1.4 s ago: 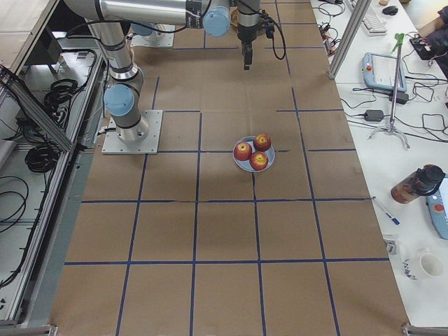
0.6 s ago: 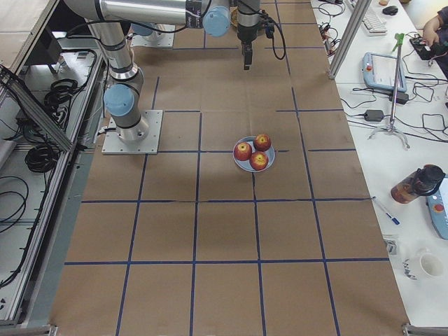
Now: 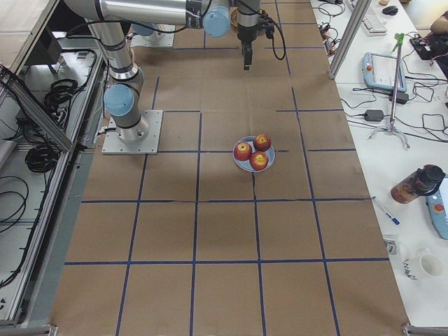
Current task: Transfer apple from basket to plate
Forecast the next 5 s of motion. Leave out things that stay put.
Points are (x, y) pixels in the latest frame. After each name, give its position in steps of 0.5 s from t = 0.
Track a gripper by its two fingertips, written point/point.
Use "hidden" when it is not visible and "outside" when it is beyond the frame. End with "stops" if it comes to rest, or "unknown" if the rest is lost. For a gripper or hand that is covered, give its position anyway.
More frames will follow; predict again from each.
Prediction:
red-yellow apple: hidden hidden hidden hidden hidden hidden hidden (239, 55) (244, 67) (246, 72) (246, 72)
robot's left gripper: outside/(232, 0) outside outside/(250, 8) (253, 10)/(251, 18) (253, 18)/(251, 25) (254, 11)/(253, 16) (247, 22)/(245, 28) (240, 55)/(239, 61) (244, 68)/(243, 74) (247, 71)/(246, 77) (250, 60)/(249, 70)

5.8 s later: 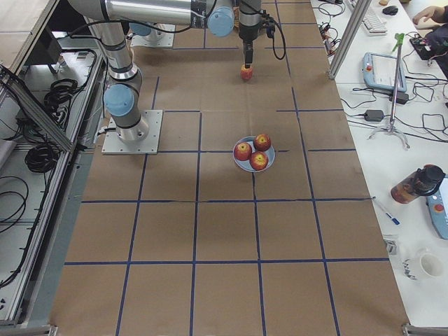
red-yellow apple: (246, 72) (246, 72) (246, 72) (246, 72) (247, 72) (247, 71) (250, 76) (254, 90) (259, 104) (259, 118) (258, 131)
robot's left gripper: outside/(239, 5) outside outside outside stops
robot's right gripper: (246, 53)/(247, 68) (247, 47)/(247, 60) (248, 52)/(248, 64) (248, 62)/(248, 74) (247, 68)/(248, 80) (247, 69)/(247, 79) (250, 68)/(251, 75) (258, 72)/(258, 80) (261, 98)/(263, 107) (256, 126)/(260, 136) (255, 138)/(259, 148)

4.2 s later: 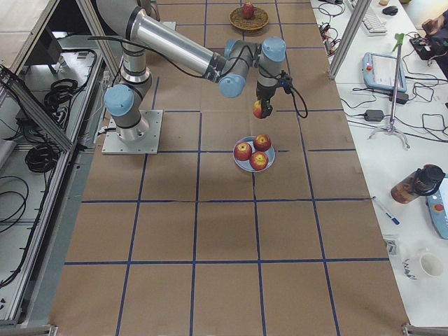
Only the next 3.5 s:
red-yellow apple: (260, 109) (259, 122) (258, 135) (257, 142) stops
robot's right gripper: (260, 109)/(263, 118) (255, 132)/(259, 142) (255, 139)/(259, 149) (255, 140)/(260, 150) (257, 134)/(264, 150) (259, 111)/(266, 128) (248, 75)/(250, 91) (241, 56)/(241, 70)

